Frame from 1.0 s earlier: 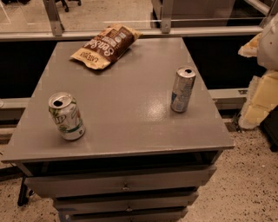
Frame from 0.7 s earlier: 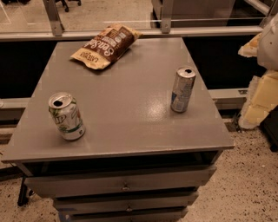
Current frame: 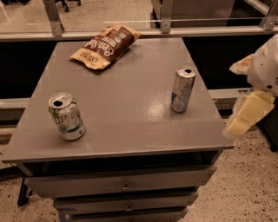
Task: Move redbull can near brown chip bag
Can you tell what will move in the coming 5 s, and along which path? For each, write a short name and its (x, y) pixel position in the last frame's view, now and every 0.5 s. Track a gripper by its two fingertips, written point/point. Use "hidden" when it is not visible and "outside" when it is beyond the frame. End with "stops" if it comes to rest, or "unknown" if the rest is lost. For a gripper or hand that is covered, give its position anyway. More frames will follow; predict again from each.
silver and blue Red Bull can: (183, 90) (183, 90) (183, 90) (183, 90) (184, 88) (184, 82) (184, 78) (181, 75) (173, 65) (152, 45) (132, 34)
white gripper with yellow fingers: (226, 135)/(231, 69) (199, 131)/(213, 76) (180, 117)/(201, 72) (172, 108)/(192, 74) (170, 99)/(185, 79) (170, 88)/(181, 78) (170, 83)/(180, 73) (168, 80)/(178, 70) (161, 72)/(171, 61) (141, 53)/(150, 41) (122, 42)/(130, 30)

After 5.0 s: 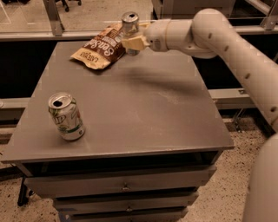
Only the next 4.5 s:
silver and blue Red Bull can: (132, 34) (127, 35) (124, 39) (123, 44) (123, 46) stops
white gripper with yellow fingers: (122, 42)/(130, 30) (118, 43)/(126, 31) (116, 46)/(123, 34) (114, 50)/(122, 38) (114, 51)/(122, 40) (113, 55)/(123, 40) (110, 62)/(125, 38) (119, 63)/(139, 35) (136, 59)/(161, 33) (155, 55)/(177, 23)

